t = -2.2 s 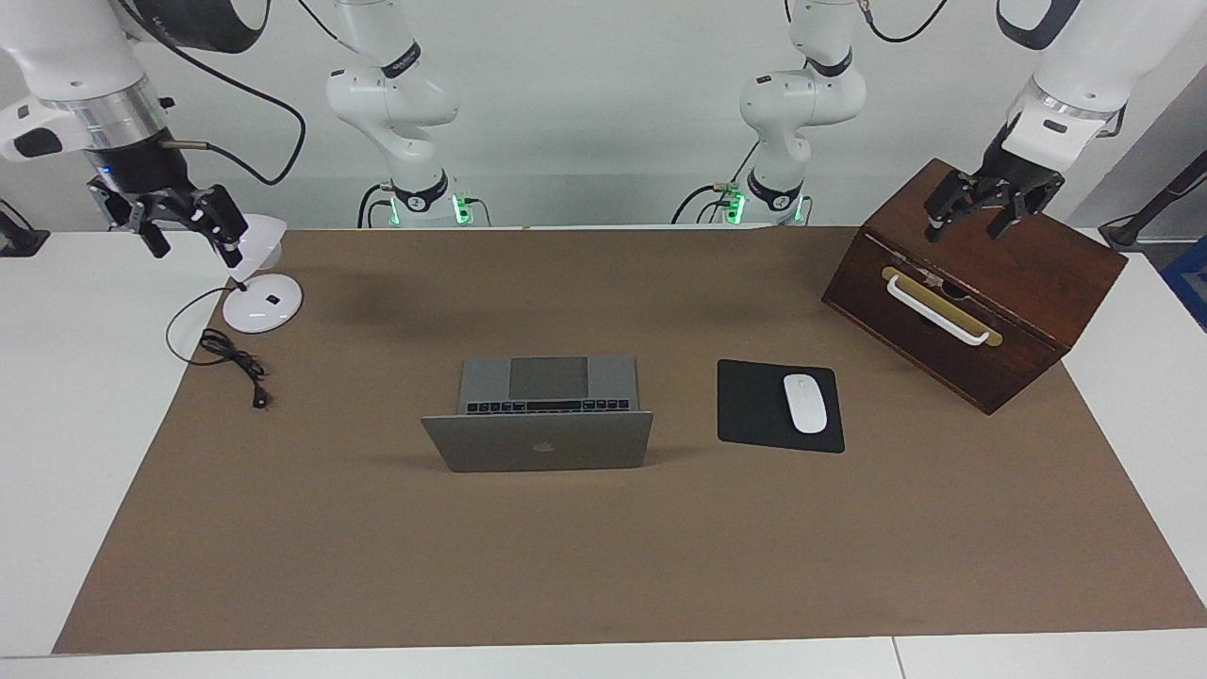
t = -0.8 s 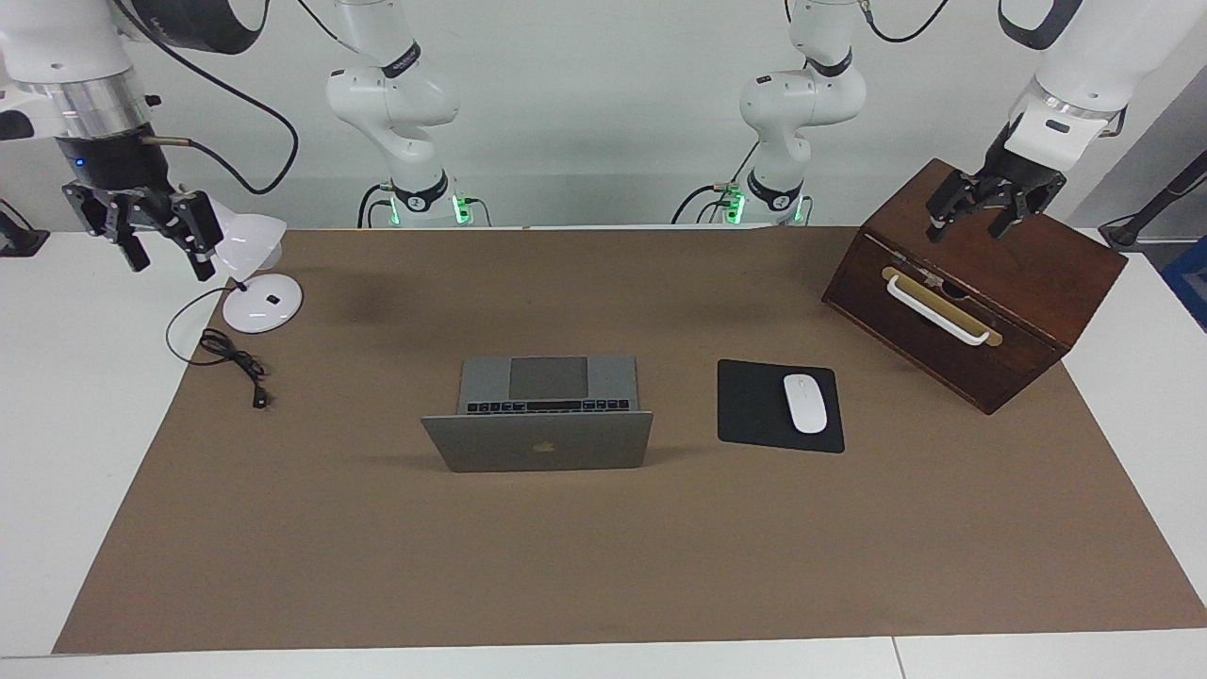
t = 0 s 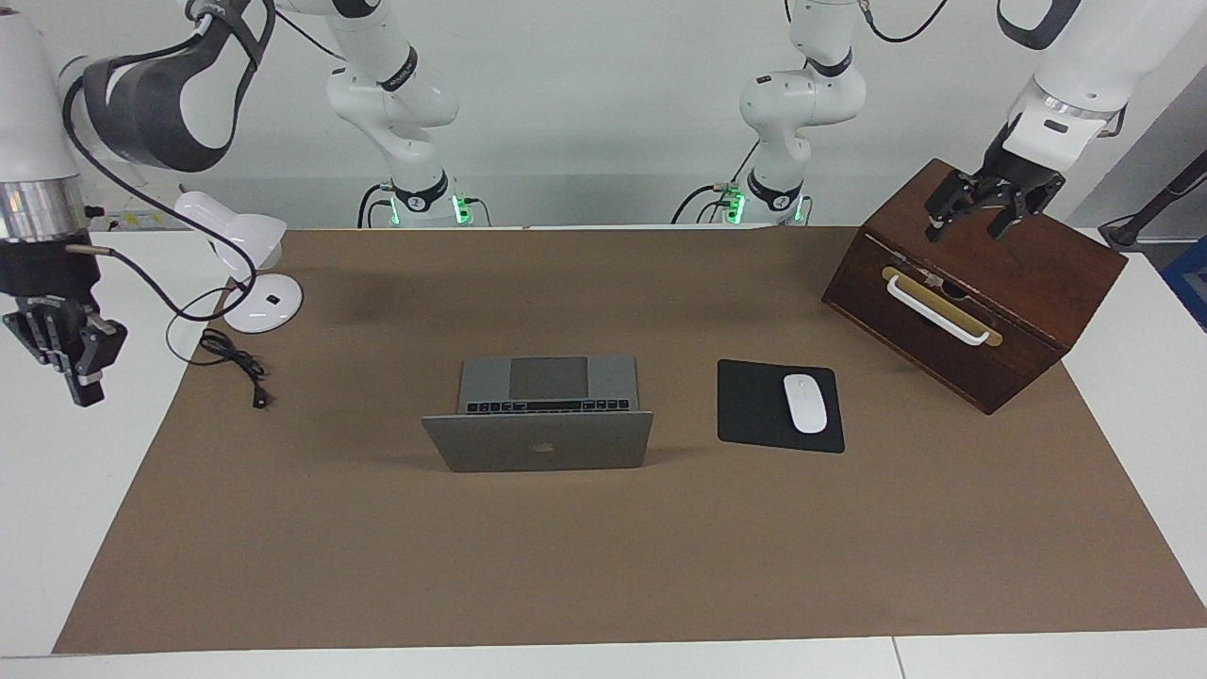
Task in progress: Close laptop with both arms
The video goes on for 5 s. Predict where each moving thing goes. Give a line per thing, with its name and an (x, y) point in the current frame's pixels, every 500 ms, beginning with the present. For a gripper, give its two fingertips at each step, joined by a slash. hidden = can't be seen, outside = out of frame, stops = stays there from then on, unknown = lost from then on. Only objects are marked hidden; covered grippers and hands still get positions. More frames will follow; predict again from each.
robot's left gripper: (936, 236)/(993, 232) (936, 237)/(991, 233) (954, 242)/(959, 242) (942, 254)/(943, 254) (880, 268)/(881, 268) (810, 283)/(811, 283) (741, 297)/(741, 297) (673, 323)/(673, 323) (649, 338)/(650, 338) (625, 351)/(626, 351) (616, 362)/(617, 363)
robot's right gripper: (90, 401)/(91, 401) (96, 462)/(97, 462) (107, 516)/(108, 516) (145, 527)/(145, 528) (215, 556)/(216, 556) (287, 556)/(288, 556) (374, 545)/(375, 545) (436, 532)/(437, 532) (503, 518)/(503, 518) (523, 505)/(524, 505) (519, 491)/(520, 491)

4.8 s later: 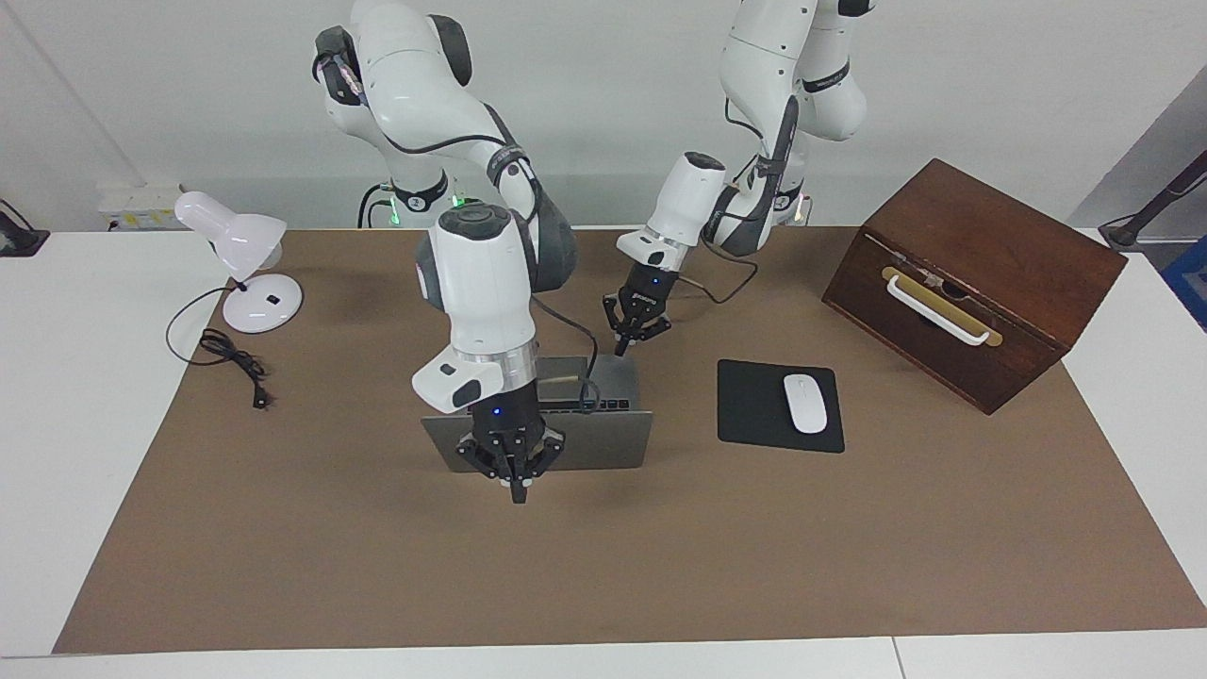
robot's right gripper: (519, 500)/(520, 500) (519, 479)/(520, 479) (529, 450)/(530, 450) (536, 416)/(536, 416) (527, 388)/(528, 388) (528, 374)/(529, 374) (523, 364)/(523, 364) (519, 356)/(519, 356) stops

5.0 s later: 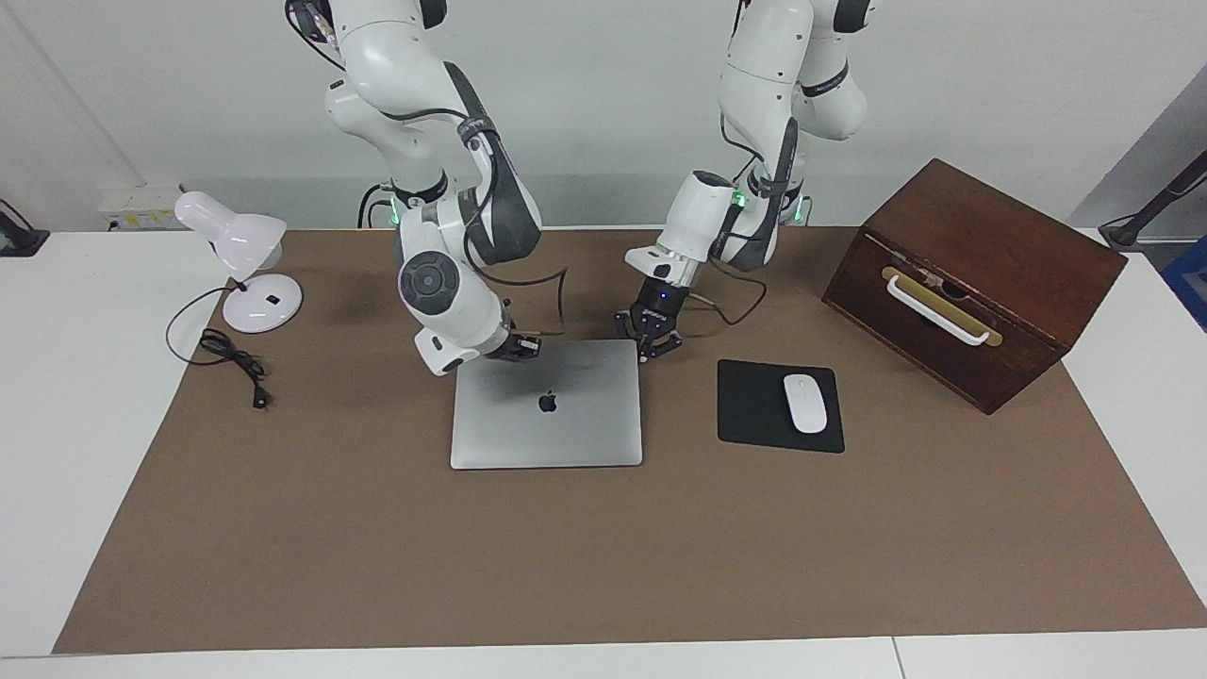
robot's left gripper: (630, 373)/(630, 373) (630, 373)/(630, 373) (630, 373)/(631, 373) (637, 373)/(637, 373) (656, 354)/(657, 354) (690, 321)/(691, 321) (765, 302)/(767, 302) (825, 289)/(861, 291) (888, 267)/(941, 265) (918, 251)/(973, 247) (922, 249)/(976, 244)
robot's right gripper: (516, 357)/(516, 357) (513, 326)/(513, 326) (367, 260)/(367, 260) (195, 250)/(196, 250) (182, 297)/(188, 297) (190, 294)/(257, 293) (211, 293)/(287, 289) (236, 291)/(310, 292) (247, 283)/(318, 284) (249, 265)/(319, 267) (244, 267)/(313, 269)

